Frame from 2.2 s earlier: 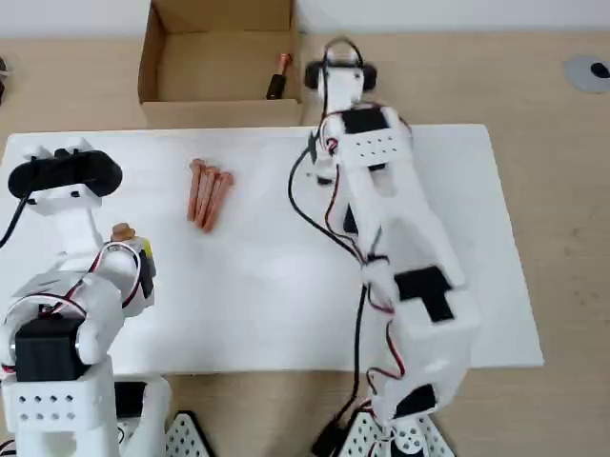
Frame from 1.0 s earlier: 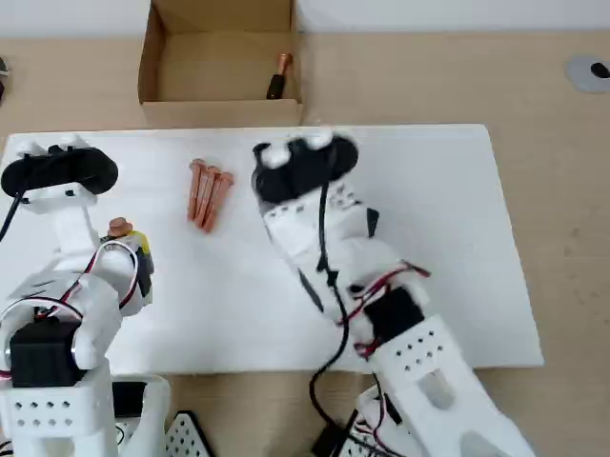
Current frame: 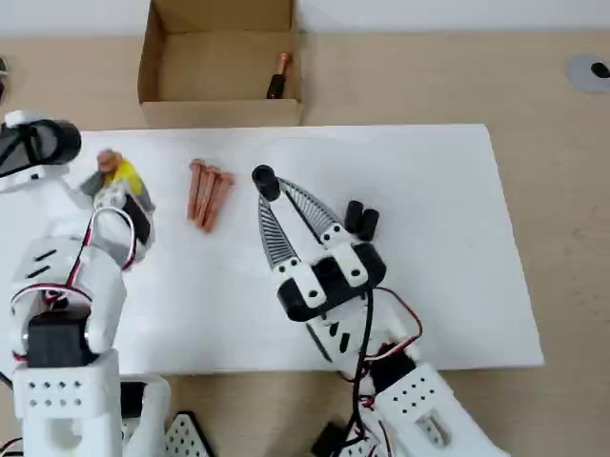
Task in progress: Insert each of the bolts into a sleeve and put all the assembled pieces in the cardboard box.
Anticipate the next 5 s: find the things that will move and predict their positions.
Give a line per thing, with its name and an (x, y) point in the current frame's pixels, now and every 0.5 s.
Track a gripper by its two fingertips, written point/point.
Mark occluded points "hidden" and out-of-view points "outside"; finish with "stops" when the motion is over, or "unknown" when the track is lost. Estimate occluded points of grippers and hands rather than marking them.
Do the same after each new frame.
copper-coloured bolt: (124, 181) (165, 157) (200, 139) (212, 147) (225, 155) (224, 160) (231, 167) (234, 169) (235, 173) (236, 182) (234, 188)
black sleeve: (266, 183) (259, 193) (253, 201) stops
left gripper: (104, 171)/(122, 161) (141, 144)/(161, 134) (174, 124)/(194, 114) (187, 131)/(207, 122) (199, 137)/(220, 129) (198, 141)/(219, 133) (205, 148)/(226, 140) (210, 149)/(231, 144) (212, 154)/(234, 152) (215, 172)/(236, 169) (213, 183)/(234, 179)
right gripper: (260, 193)/(278, 179) (254, 202)/(271, 189) (248, 210)/(266, 196) stops

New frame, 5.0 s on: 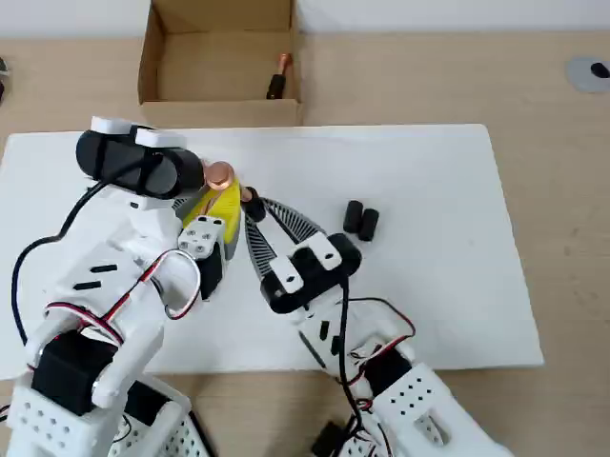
copper-coloured bolt: (234, 188) (239, 187) (250, 207) (259, 241) (264, 263) (264, 263) (264, 263) (264, 263) (264, 263) hidden (266, 262)
black sleeve: (253, 205) (254, 206) (251, 208) (254, 235) (257, 254) (257, 254) (257, 254) (257, 254) hidden hidden (261, 255)
left gripper: (213, 183)/(234, 179) (219, 181)/(239, 178) (218, 184)/(238, 184) (205, 183)/(227, 181) (162, 181)/(186, 172) (143, 202)/(165, 192) (140, 219)/(156, 215) (138, 223)/(154, 219) (131, 224)/(146, 219) (123, 225)/(137, 220) (121, 226)/(135, 221)
right gripper: (246, 213)/(263, 199) (248, 215)/(265, 201) (248, 211)/(262, 200) (251, 209)/(260, 202) (258, 208)/(264, 203) (264, 229)/(274, 221) (263, 242)/(283, 230) (266, 255)/(290, 240) (261, 265)/(285, 248) (258, 267)/(283, 249) (259, 259)/(283, 244)

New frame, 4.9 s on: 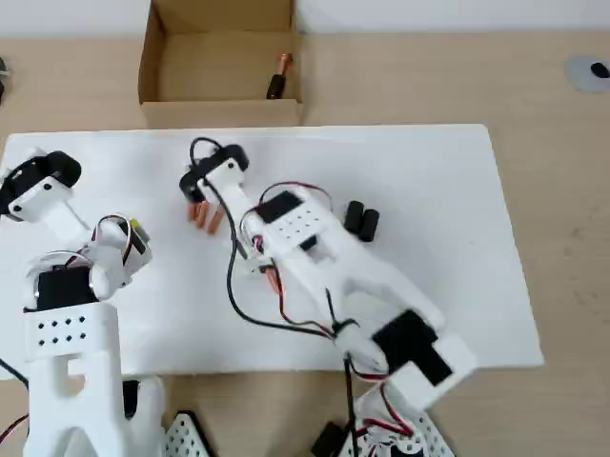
copper-coloured bolt: (264, 263) (273, 261) (274, 261) (274, 260) (268, 246) (261, 231) (254, 176) (248, 111) (243, 59) hidden hidden
right gripper: (258, 259)/(283, 244) (261, 257)/(280, 246) (261, 257)/(278, 248) (262, 257)/(277, 247) (255, 243)/(270, 232) (247, 229)/(264, 217) (242, 175)/(259, 164) (237, 111)/(255, 102) (234, 59)/(252, 52) (236, 59)/(255, 52) (240, 67)/(268, 58)

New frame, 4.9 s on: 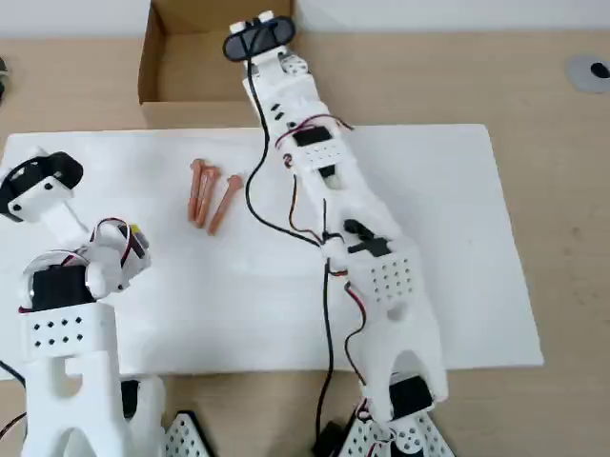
copper-coloured bolt: (194, 189) (194, 189) (194, 189) (194, 189) (194, 189) (194, 189) (194, 189) (194, 189) (194, 189) (204, 191) (213, 191)
copper-coloured bolt: (206, 196) (206, 196) (206, 196) (206, 196) (206, 196) (206, 196) (206, 196) (206, 196) (206, 196) (214, 198) (221, 199)
left gripper: (121, 229)/(135, 226) (123, 236)/(137, 232) (124, 242)/(139, 239) (127, 250)/(142, 249) (136, 259)/(152, 259) (150, 233)/(167, 232) (154, 204)/(177, 202) (156, 190)/(179, 189) (159, 192)/(181, 192) (170, 188)/(192, 188) (182, 183)/(206, 184)
right gripper: (236, 66)/(264, 56) (255, 74)/(282, 65) (274, 83)/(300, 75) (298, 107)/(324, 99) (346, 189)/(372, 182) (384, 212)/(410, 208) (380, 207)/(406, 204) (376, 208)/(402, 208) (360, 215)/(386, 212) (359, 216)/(385, 214) (356, 217)/(382, 215)

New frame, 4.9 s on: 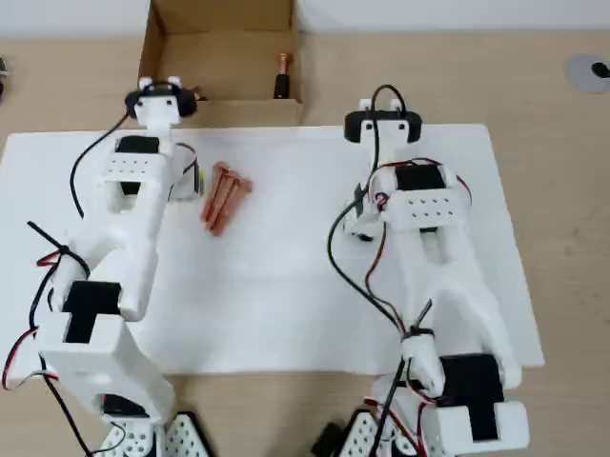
black sleeve: (368, 225) hidden hidden hidden hidden (377, 227) (379, 227) (379, 229) hidden hidden hidden
left gripper: (178, 184)/(201, 185) (197, 178)/(224, 179) (199, 178)/(224, 179) (197, 179)/(221, 180) (194, 181)/(215, 182) (191, 183)/(210, 184) (180, 185)/(200, 185) (179, 184)/(199, 185) (190, 179)/(211, 180) (204, 171)/(228, 172) (206, 176)/(231, 177)
right gripper: (358, 217)/(384, 215) (345, 217)/(373, 213) (348, 221)/(375, 218) (353, 222)/(379, 220) (360, 220)/(386, 221) (367, 219)/(392, 222) (370, 220)/(392, 224) (372, 223)/(390, 226) (375, 214)/(394, 217) (383, 199)/(401, 200) (386, 197)/(404, 198)

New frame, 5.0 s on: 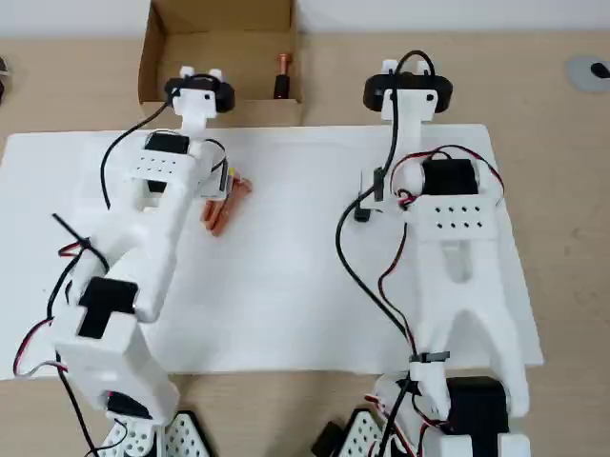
copper-coloured bolt: (213, 191) (213, 191) (209, 193) (206, 195) (196, 173) (179, 175) (180, 195) (193, 211) (207, 227) (215, 228) (220, 218)
black sleeve: hidden hidden hidden hidden hidden (335, 202) (320, 212) (293, 230) (267, 247) (257, 250) (257, 244)
left gripper: (206, 176)/(231, 177) (204, 176)/(228, 178) (204, 177)/(223, 180) (203, 179)/(218, 182) (190, 153)/(205, 155) (167, 162)/(185, 161) (161, 187)/(182, 183) (169, 201)/(191, 195) (176, 214)/(199, 207) (183, 213)/(207, 206) (190, 201)/(214, 196)
right gripper: (386, 197)/(404, 198) (386, 197)/(404, 198) (386, 197)/(404, 198) (386, 197)/(404, 198) (384, 180)/(402, 179) (347, 190)/(366, 183) (307, 215)/(327, 203) (281, 235)/(301, 218) (255, 254)/(275, 234) (244, 258)/(264, 236) (244, 250)/(265, 229)

